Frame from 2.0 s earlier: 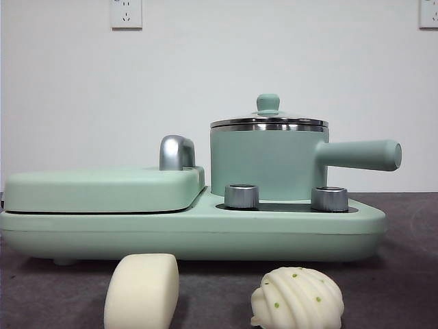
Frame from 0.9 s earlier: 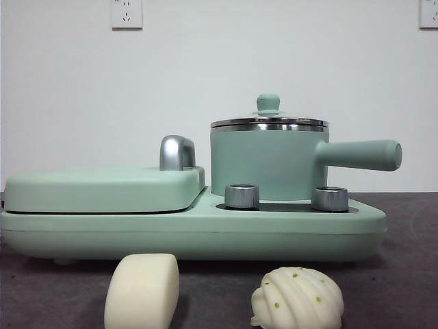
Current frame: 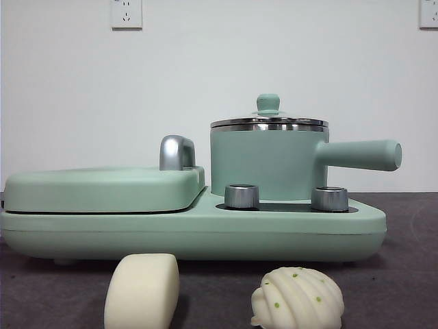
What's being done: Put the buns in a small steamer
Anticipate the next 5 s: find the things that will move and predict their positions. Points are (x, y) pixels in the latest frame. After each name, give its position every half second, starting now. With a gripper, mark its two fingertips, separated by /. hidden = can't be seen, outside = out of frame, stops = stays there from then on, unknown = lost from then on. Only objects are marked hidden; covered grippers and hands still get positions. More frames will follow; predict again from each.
glass lid with green knob: (269, 114) (269, 114) (269, 114) (269, 114) (269, 114) (269, 114) (269, 114) (269, 114) (269, 114) (269, 113) (261, 97)
left gripper: outside (44, 1)/(68, 0) (66, 10)/(95, 0) (111, 41)/(147, 0) (149, 65)/(191, 28) (197, 73)/(241, 47) (243, 81)/(290, 60) (253, 109)/(294, 97) (258, 110)/(284, 103) (260, 109)/(281, 105) (251, 87)/(272, 84)

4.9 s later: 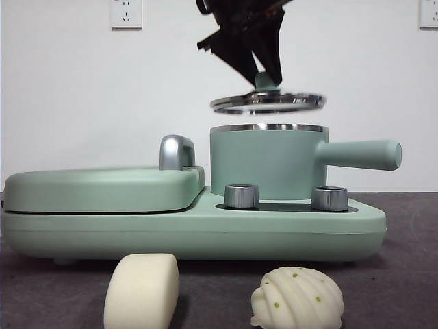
glass lid with green knob: (268, 97) (213, 94) (145, 101) (122, 104) (117, 104) (113, 104) stops
plain white bun: (142, 293) (142, 293) (142, 293) (142, 293) (142, 293) (139, 242) (228, 55) (256, 132) hidden hidden hidden
left gripper: (257, 87)/(279, 84) (205, 83)/(223, 82) (139, 92)/(157, 92) (115, 95)/(134, 94) (110, 95)/(129, 95) (107, 95)/(125, 95) stops
right gripper: outside outside (306, 65)/(404, 106) (121, 185)/(236, 205) (100, 272)/(188, 275) (120, 227)/(170, 228) (218, 47)/(243, 49) (246, 126)/(268, 127) (237, 141)/(273, 145) (231, 115)/(280, 123) (244, 18)/(299, 47)

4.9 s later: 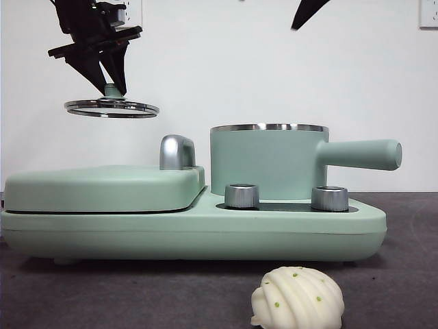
glass lid with green knob: (112, 104) (117, 104) (121, 104) (121, 104) (121, 104) (121, 104) (121, 104) (126, 104) (155, 101) (218, 93) (259, 87)
twisted bun with green specks: (298, 301) (298, 301) (298, 301) (275, 222) (283, 94) (287, 131) hidden hidden hidden hidden hidden
left gripper: (106, 95)/(125, 95) (111, 95)/(129, 95) (114, 95)/(132, 94) (114, 95)/(133, 94) (114, 95)/(133, 94) (114, 95)/(133, 94) (114, 95)/(133, 94) (119, 95)/(138, 94) (149, 92)/(167, 90) (208, 83)/(229, 80) (247, 77)/(270, 73)
right gripper: (242, 1)/(293, 29) (264, 143)/(341, 172) (251, 292)/(327, 287) (249, 217)/(297, 212) (269, 91)/(301, 88) (273, 128)/(298, 128) (268, 132)/(302, 133) (259, 95)/(296, 99) outside outside outside

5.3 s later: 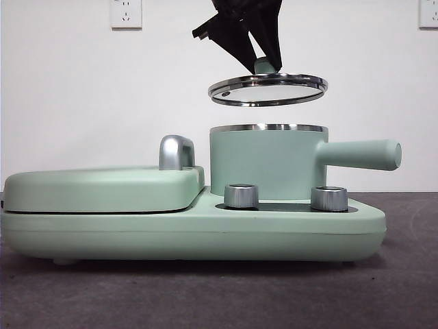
glass lid with green knob: (268, 86) (269, 102) (267, 107) (275, 112) (270, 113) stops
left gripper: (255, 75)/(279, 71) (257, 92)/(280, 88) (257, 99)/(279, 95) (264, 109)/(285, 105) (255, 104)/(284, 98) (237, 82)/(296, 64) outside outside outside outside outside

